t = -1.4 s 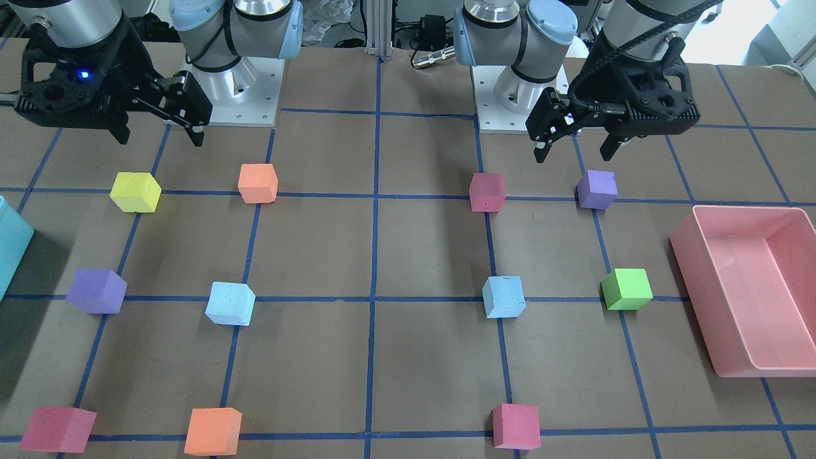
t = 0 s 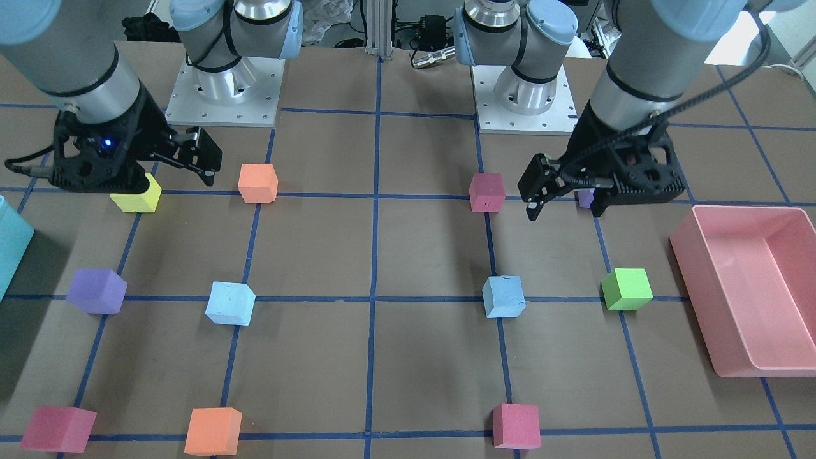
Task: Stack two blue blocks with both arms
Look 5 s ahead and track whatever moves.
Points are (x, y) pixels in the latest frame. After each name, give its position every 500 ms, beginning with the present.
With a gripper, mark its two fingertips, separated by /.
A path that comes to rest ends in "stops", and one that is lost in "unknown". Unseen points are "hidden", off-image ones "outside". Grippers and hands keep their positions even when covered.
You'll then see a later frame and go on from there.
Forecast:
light blue block: (231, 303) (231, 303) (231, 303) (231, 303) (232, 307) (292, 308) (347, 305) (365, 302) stops
light blue block: (504, 297) (504, 297) (504, 297) (504, 297) (503, 297) (501, 291) (501, 282) (499, 276) (480, 277) (454, 278) (409, 279)
robot's left gripper: (591, 211)/(533, 215) (565, 260)/(510, 263) (537, 284)/(487, 287) (533, 291)/(487, 295) (523, 295)/(489, 297) (513, 293)/(486, 294) (521, 271)/(494, 273) (514, 271)/(488, 272) (509, 271)/(483, 272) (466, 273)/(439, 274) (402, 276)/(375, 278)
robot's right gripper: (208, 181)/(144, 179) (223, 275)/(165, 273) (240, 303)/(189, 301) (249, 302)/(202, 299) (242, 305)/(215, 302) (309, 307)/(282, 302) (367, 301)/(342, 299) (380, 294)/(353, 293) (384, 298)/(337, 296) (304, 279)/(249, 275) (213, 223)/(152, 219)

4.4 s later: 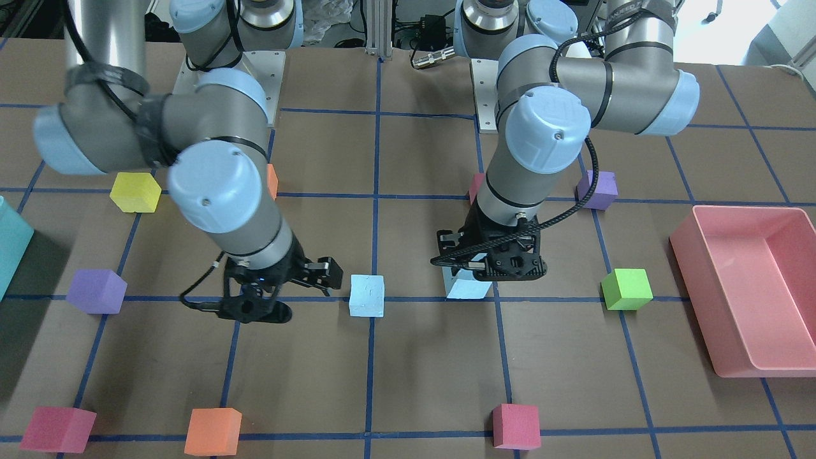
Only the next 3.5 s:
light blue block: (467, 278) (422, 279) (377, 279) hidden hidden hidden hidden (365, 279)
robot's left gripper: (484, 271)/(458, 272) (413, 274)/(386, 275) (389, 278)/(362, 279) (379, 277)/(353, 278) (381, 281)/(355, 282) (395, 285)/(345, 286) (442, 278)/(385, 277) (551, 231)/(491, 231)
robot's right gripper: (330, 291)/(277, 288) (237, 237)/(178, 234) (187, 200)/(121, 193) (198, 187)/(130, 182) (198, 187)/(131, 182) (200, 187)/(132, 182) (200, 184)/(133, 179) (207, 179)/(139, 176)

